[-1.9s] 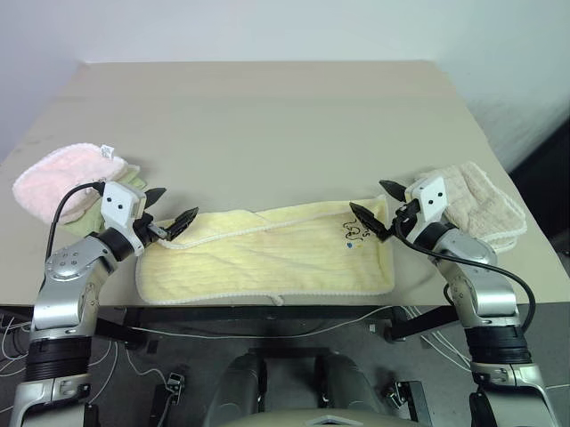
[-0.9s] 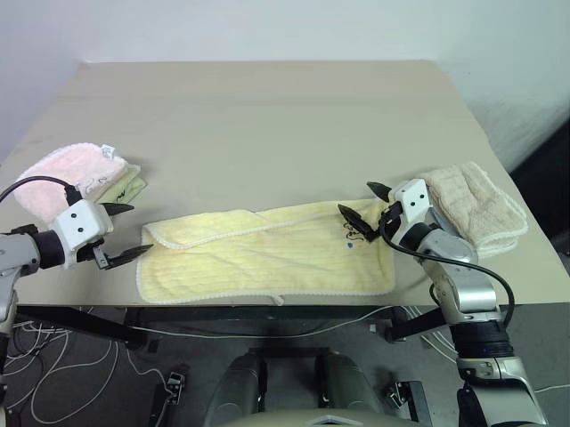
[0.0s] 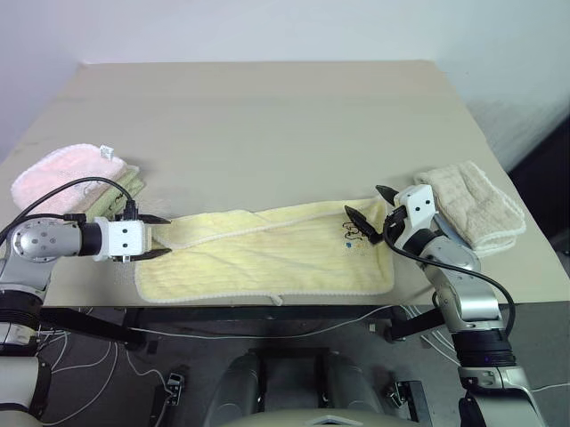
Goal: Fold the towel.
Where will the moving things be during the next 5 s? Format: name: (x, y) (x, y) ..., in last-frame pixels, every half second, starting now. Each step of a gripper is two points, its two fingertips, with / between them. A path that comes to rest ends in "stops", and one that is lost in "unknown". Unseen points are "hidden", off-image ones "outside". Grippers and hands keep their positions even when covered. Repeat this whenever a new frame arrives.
yellow towel: (266, 253) (266, 253) (267, 253) (268, 253) (269, 252) (265, 181) (271, 156) (269, 181) (265, 214) stops
left gripper: (171, 222)/(172, 250) (162, 225)/(162, 236) (161, 222)/(162, 228) (165, 227)/(167, 233) (166, 229)/(168, 234) (141, 141)/(142, 146) (137, 155)/(138, 159) (139, 187)/(140, 191) (141, 216)/(143, 219) (147, 209)/(151, 214) (141, 200)/(156, 209)
right gripper: (375, 186)/(345, 206) (380, 180)/(350, 205) (382, 179)/(361, 211) (374, 184)/(367, 211) (374, 194)/(374, 203) (396, 121)/(397, 126) (409, 134)/(409, 141) (404, 164)/(405, 171) (396, 192)/(397, 198) (380, 184)/(381, 191) (382, 177)/(376, 193)

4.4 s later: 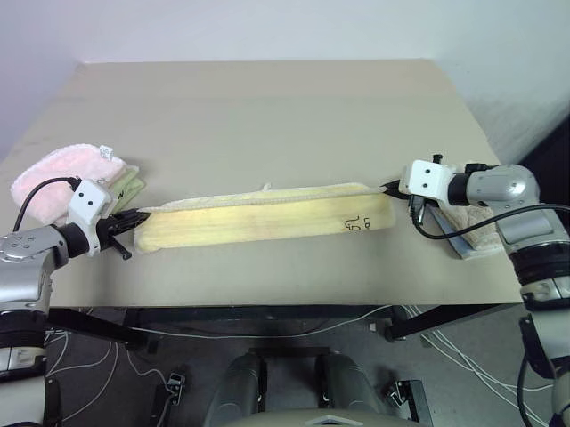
yellow towel: (265, 216) (265, 212) (265, 212) (265, 212) (265, 212) (265, 212) (266, 211) (293, 209) (295, 210) (277, 212) (272, 213)
left gripper: (148, 211)/(150, 214) (145, 202)/(158, 210) (123, 195)/(149, 207) (106, 189)/(143, 205) (145, 202)/(176, 225) (185, 216)/(208, 245) (201, 224)/(221, 255) (204, 227)/(224, 258) (208, 228)/(227, 259) (214, 230)/(234, 260) (217, 235)/(234, 257)
right gripper: (381, 186)/(382, 191) (378, 178)/(375, 192) (399, 172)/(382, 196) (412, 182)/(383, 208) (396, 199)/(374, 201) (380, 216)/(366, 195) (375, 218)/(369, 200) (403, 207)/(401, 199) (389, 193)/(387, 187) (335, 204)/(333, 204) (309, 215)/(306, 217)

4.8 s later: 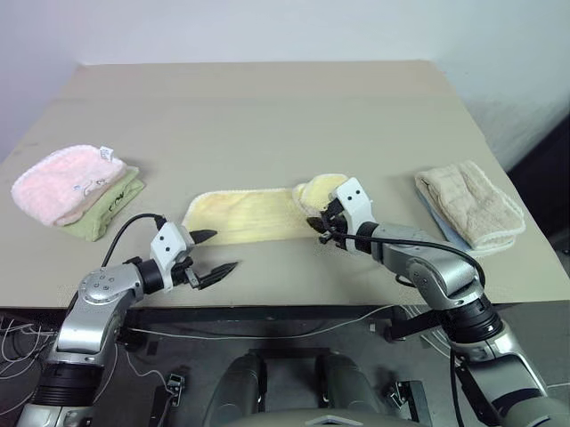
yellow towel: (272, 213) (272, 213) (272, 213) (273, 214) (275, 214) (276, 214) (258, 206) (251, 200) (285, 201) (289, 207) (289, 207)
left gripper: (217, 232)/(238, 262) (216, 238)/(229, 249) (214, 245)/(221, 236) (204, 240)/(209, 231) (195, 235)/(197, 224) (188, 230)/(187, 222) (166, 201)/(165, 194) (178, 176)/(178, 171) (305, 176)/(308, 173) (321, 206)/(325, 208) (256, 170)/(272, 173)
right gripper: (309, 217)/(306, 220) (309, 211)/(306, 214) (308, 205)/(305, 208) (311, 194)/(308, 197) (317, 180)/(314, 184) (324, 169)/(321, 173) (331, 167)/(328, 171) (342, 167)/(338, 171) (366, 174)/(362, 178) (369, 172)/(366, 176) (346, 167)/(342, 171)

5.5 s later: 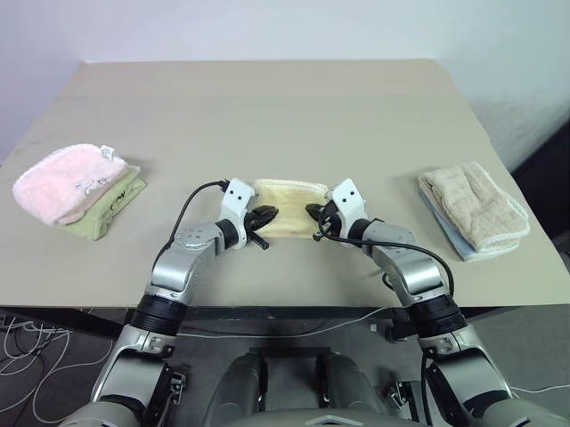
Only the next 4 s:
yellow towel: (289, 208) (288, 208) (288, 208) (283, 208) (308, 193) (382, 170) (476, 186) stops
left gripper: (275, 208)/(278, 211) (223, 182)/(225, 185) (215, 202)/(218, 205) (221, 206)/(225, 208) (227, 206)/(230, 208) (238, 206)/(242, 208) (261, 207)/(265, 209) (266, 208)/(270, 211) (258, 208)/(262, 210)
right gripper: (308, 205)/(305, 207) (334, 189)/(328, 194) (323, 213)/(314, 205) (306, 221)/(297, 208) (325, 200)/(320, 193) (400, 180)/(397, 174) (486, 219)/(488, 210) (505, 203)/(509, 183) (447, 171)/(427, 166)

